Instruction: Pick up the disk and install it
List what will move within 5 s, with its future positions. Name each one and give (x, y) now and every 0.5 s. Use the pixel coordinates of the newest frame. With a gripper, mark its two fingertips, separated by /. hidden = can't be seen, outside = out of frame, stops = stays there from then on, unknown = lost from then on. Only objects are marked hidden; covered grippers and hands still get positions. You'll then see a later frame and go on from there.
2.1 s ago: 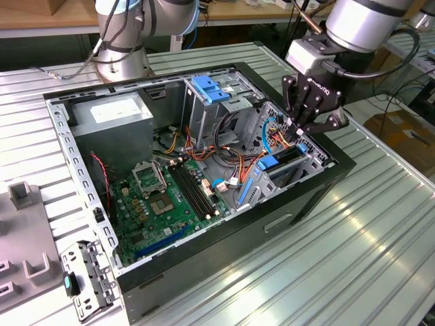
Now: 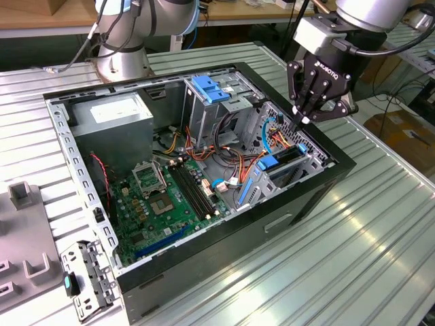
gripper: (297, 128)/(297, 128) (297, 126)/(297, 127) (296, 126)/(296, 126) (292, 122)/(293, 122) (288, 118)/(288, 118) (284, 115)/(285, 115) (282, 113)/(282, 113) (277, 109)/(277, 109) (275, 108)/(276, 108) (279, 109)/(280, 109) (282, 111)/(282, 112)

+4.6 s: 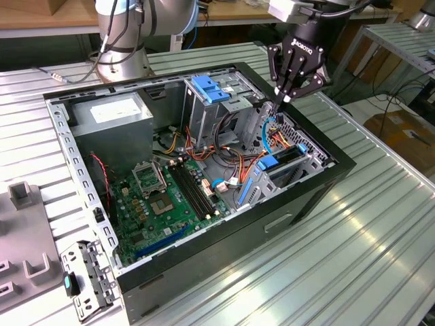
gripper: (280, 110)/(281, 110) (282, 112)/(282, 112) (281, 111)/(284, 114) (281, 111)/(284, 114) (282, 112)/(285, 114) (281, 111)/(284, 113) (278, 110)/(284, 114) (279, 114)/(285, 117) (276, 117)/(282, 121) (276, 121)/(282, 124) (278, 125)/(281, 126)

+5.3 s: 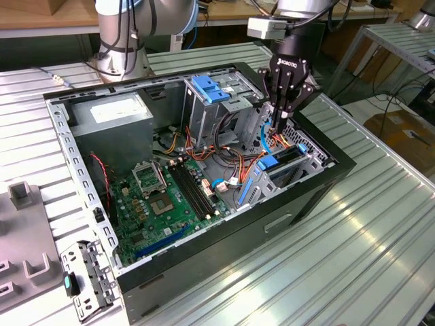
gripper: (278, 127)/(281, 128) (278, 128)/(281, 129) (278, 128)/(280, 130) (274, 130)/(276, 131) (273, 131)/(275, 132) (273, 131)/(275, 132) (272, 132)/(275, 134) (276, 137)/(278, 138) (281, 141)/(283, 143) stops

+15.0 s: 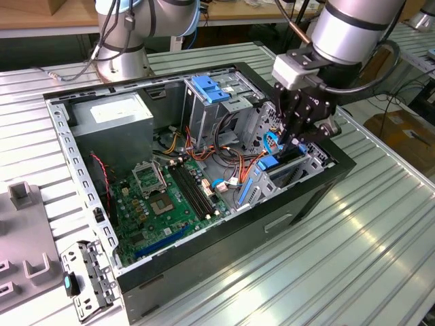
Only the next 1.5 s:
gripper: (285, 141)/(290, 147) (288, 136)/(293, 141) (290, 137)/(292, 139) (290, 137)/(291, 138)

